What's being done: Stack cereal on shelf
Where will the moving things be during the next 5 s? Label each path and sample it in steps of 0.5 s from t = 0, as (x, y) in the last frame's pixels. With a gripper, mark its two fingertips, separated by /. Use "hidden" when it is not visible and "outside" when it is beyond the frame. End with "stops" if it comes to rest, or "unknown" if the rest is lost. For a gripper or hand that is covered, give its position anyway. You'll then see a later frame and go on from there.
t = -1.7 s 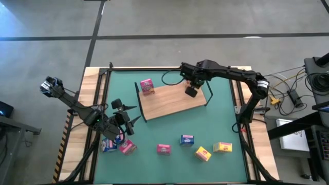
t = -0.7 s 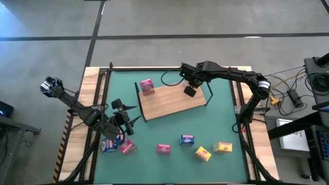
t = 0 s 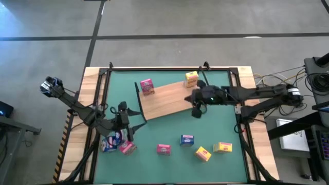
blue cereal box: (187, 140) (187, 140) (187, 140) (187, 140) (187, 140) (187, 140) (187, 140) (187, 140) (187, 140) (187, 140) (186, 133)
robot's left gripper: (144, 114)/(146, 123) (153, 120)/(155, 130) (164, 123)/(167, 133) (178, 130)/(181, 140) (183, 137)/(185, 146) (186, 134)/(187, 143) (187, 135)/(188, 146) (188, 133)/(188, 144) (188, 134)/(188, 143) (188, 135)/(188, 142) (187, 132)/(187, 138)
robot's right gripper: (185, 99)/(185, 99) (190, 110)/(190, 110) (195, 112)/(195, 112) (202, 114)/(202, 114) stops

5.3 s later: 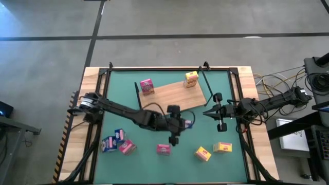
blue cereal box: (186, 124) (181, 96) (179, 87) (174, 85) (170, 83) stops
robot's left gripper: (185, 119)/(186, 126) (181, 90)/(182, 96) (179, 84)/(180, 90) (170, 77)/(173, 83) (169, 79)/(172, 84) (169, 80)/(172, 85) (169, 80)/(171, 85) (168, 79)/(171, 85) (167, 77)/(171, 84) (166, 79)/(169, 86) (168, 89)/(169, 91)

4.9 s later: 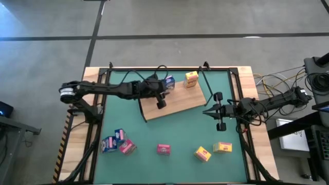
robot's left gripper: (168, 89)/(169, 92) (165, 85)/(165, 86) (166, 88)/(166, 88) (169, 119)/(169, 119) (163, 134)/(163, 134) (161, 135)/(161, 135) (159, 134)/(159, 134) (158, 136)/(158, 136) stops
robot's right gripper: (203, 112)/(203, 112) (203, 112)/(203, 112) (203, 112)/(203, 112) (203, 109)/(203, 109) (204, 110)/(204, 110) (195, 117)/(195, 117) (202, 130)/(202, 130) (203, 152)/(203, 152) (201, 156)/(206, 148) (200, 159)/(205, 150) (200, 156)/(203, 152)

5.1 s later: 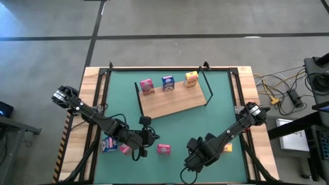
yellow cereal box: hidden hidden (190, 127) (188, 102) hidden hidden hidden (193, 89) stops
robot's left gripper: (160, 136)/(160, 137) (156, 138)/(156, 138) (150, 128)/(150, 128) stops
robot's right gripper: (200, 156)/(203, 152) (200, 152)/(202, 147) (193, 123)/(194, 119) (196, 98)/(196, 94) (197, 92)/(195, 88) (196, 93)/(194, 89) (195, 92)/(194, 88) (194, 90)/(192, 86) stops

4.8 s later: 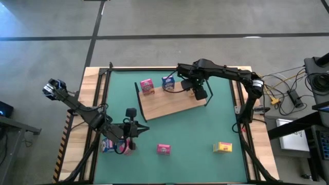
robot's right gripper: (194, 90)/(193, 86) (193, 89)/(192, 84) (194, 88)/(193, 82) (196, 87)/(195, 80) (193, 83)/(192, 77) (183, 87)/(183, 83) (186, 86)/(186, 85) (183, 77)/(183, 76) (184, 75)/(184, 74) (181, 80)/(181, 79) (182, 107)/(182, 106)

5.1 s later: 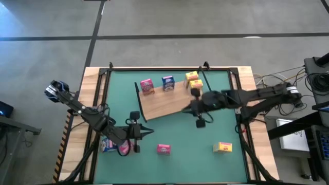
pink cereal box: (163, 150) (163, 150) (163, 150) (163, 150) (163, 150) (163, 150) (163, 150) (163, 150) (164, 149) hidden (156, 103)
robot's left gripper: (154, 131)/(154, 131) (162, 139)/(162, 144) (168, 143)/(168, 156) (168, 144)/(168, 157) (164, 142)/(165, 154) (165, 143)/(165, 155) (165, 143)/(165, 155) (165, 145)/(165, 153) (166, 143)/(166, 150) (166, 112)/(166, 119) (157, 99)/(159, 105)
robot's right gripper: (182, 112)/(182, 111) (188, 119)/(188, 118) (193, 121)/(193, 120) (197, 124)/(196, 123) stops

